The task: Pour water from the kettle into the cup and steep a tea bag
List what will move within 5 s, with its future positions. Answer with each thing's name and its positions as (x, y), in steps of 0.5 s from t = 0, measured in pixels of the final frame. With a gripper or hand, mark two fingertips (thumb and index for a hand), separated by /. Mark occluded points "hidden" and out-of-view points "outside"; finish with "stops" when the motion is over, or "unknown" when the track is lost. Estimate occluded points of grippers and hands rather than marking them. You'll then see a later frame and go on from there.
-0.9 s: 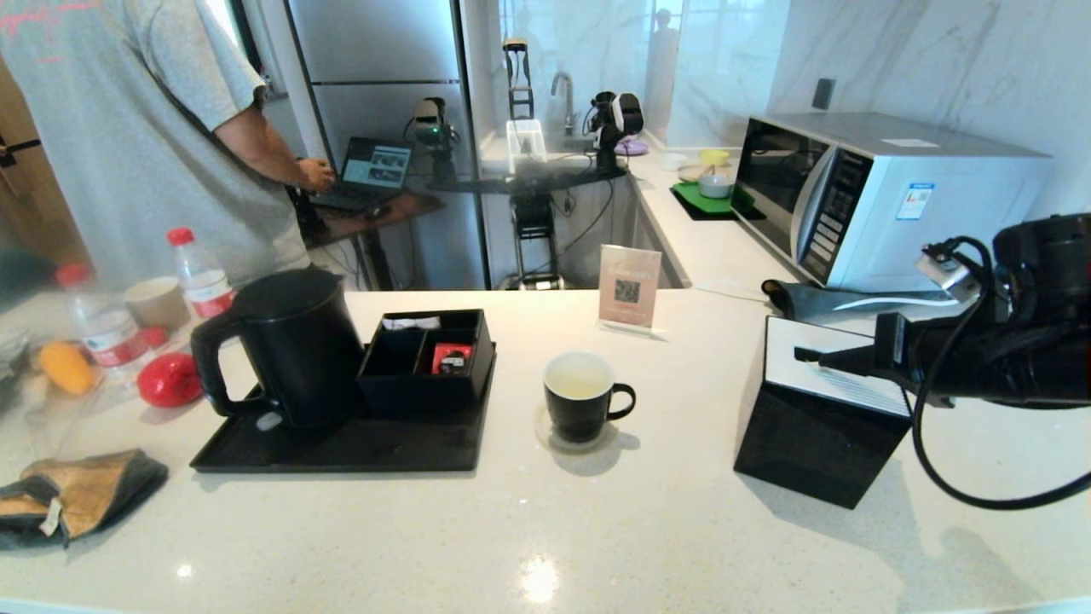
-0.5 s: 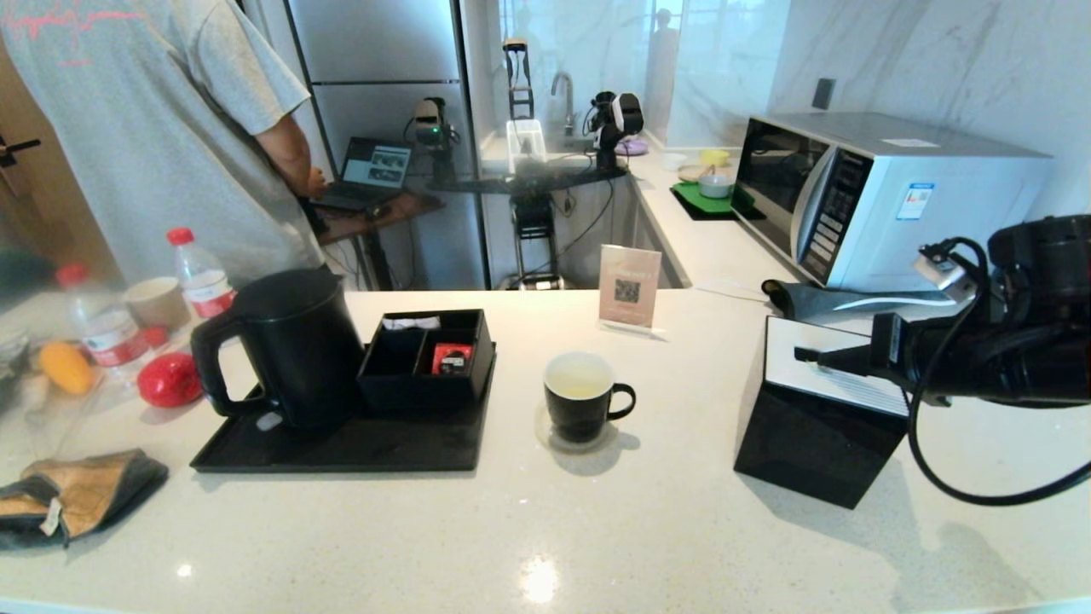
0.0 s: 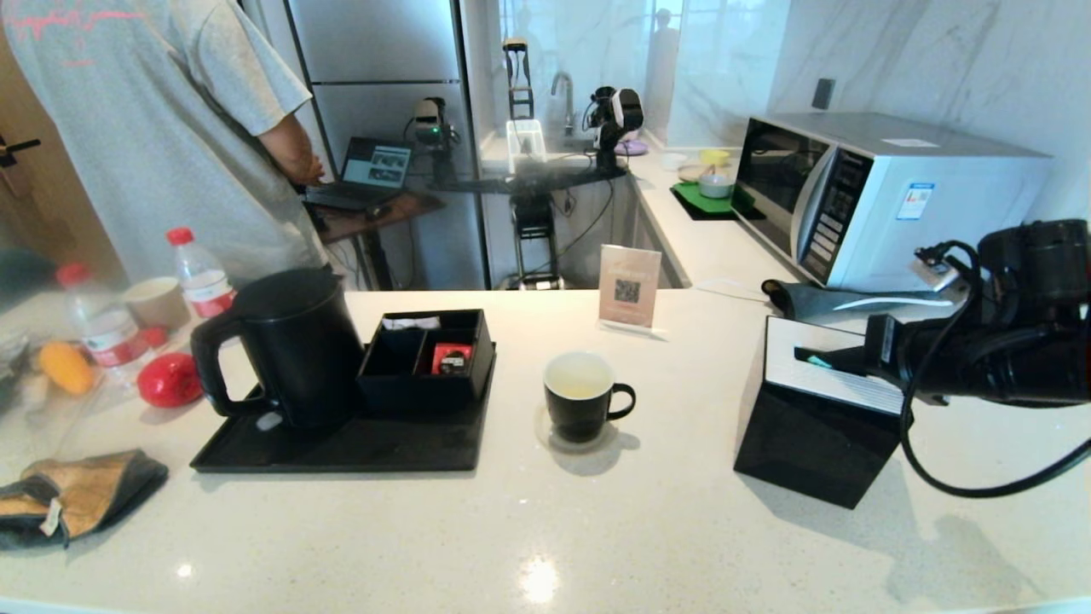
person's hand: (315, 160)/(324, 171) (315, 124)/(332, 131) (335, 114)/(350, 123) (357, 107)/(369, 117) (377, 99)/(387, 113) (384, 111)/(402, 117) (398, 116)/(407, 130) (395, 107)/(407, 121) stops
robot's right gripper: (821, 349)/(822, 349) (820, 333)/(821, 333) (826, 325)/(827, 326) (831, 344)/(832, 345) (813, 361)/(815, 362) (812, 354)/(813, 354) (816, 346)/(818, 346) (819, 345)/(820, 346) (823, 350)/(824, 350) (829, 340)/(830, 341) (886, 302)/(887, 303)

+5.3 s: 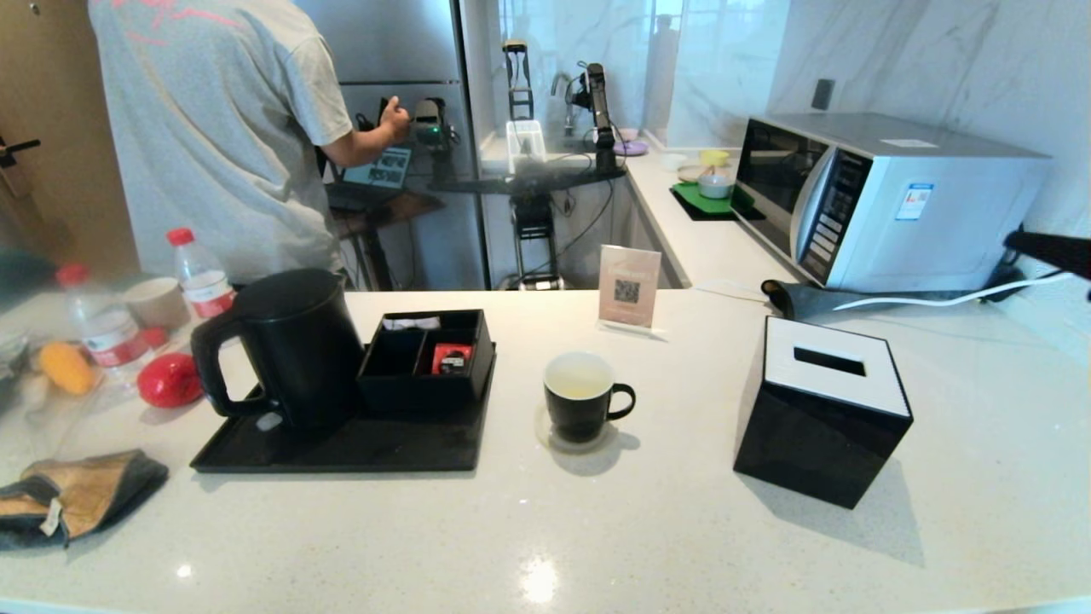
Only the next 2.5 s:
robot's right gripper: (1007, 226)/(1009, 227) outside outside outside outside outside

